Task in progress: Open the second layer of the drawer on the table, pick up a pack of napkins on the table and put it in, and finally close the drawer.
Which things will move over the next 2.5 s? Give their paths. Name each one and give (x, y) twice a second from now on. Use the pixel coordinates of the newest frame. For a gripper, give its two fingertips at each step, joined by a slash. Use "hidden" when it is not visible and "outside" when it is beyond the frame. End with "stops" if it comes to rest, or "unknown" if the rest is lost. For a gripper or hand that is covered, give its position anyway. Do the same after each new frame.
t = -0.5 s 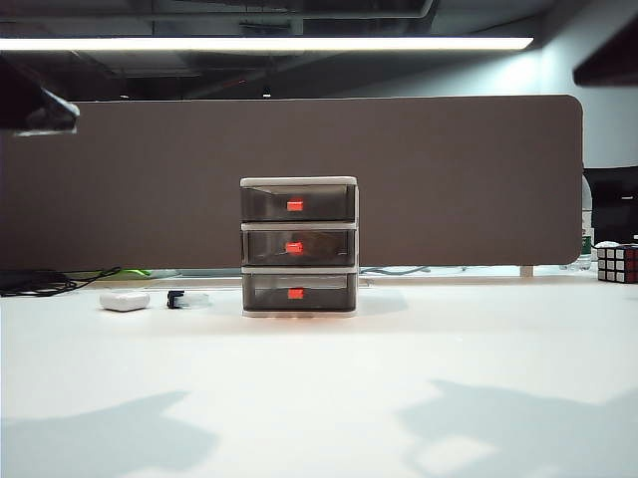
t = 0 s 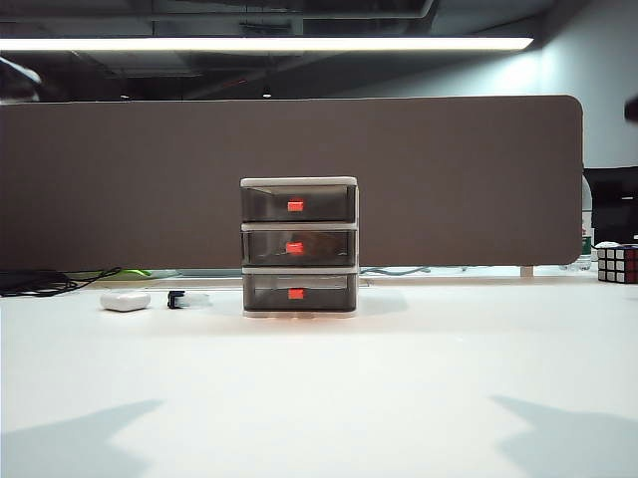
robot's left gripper: (14, 78)/(17, 77) outside/(1, 132) outside outside outside outside

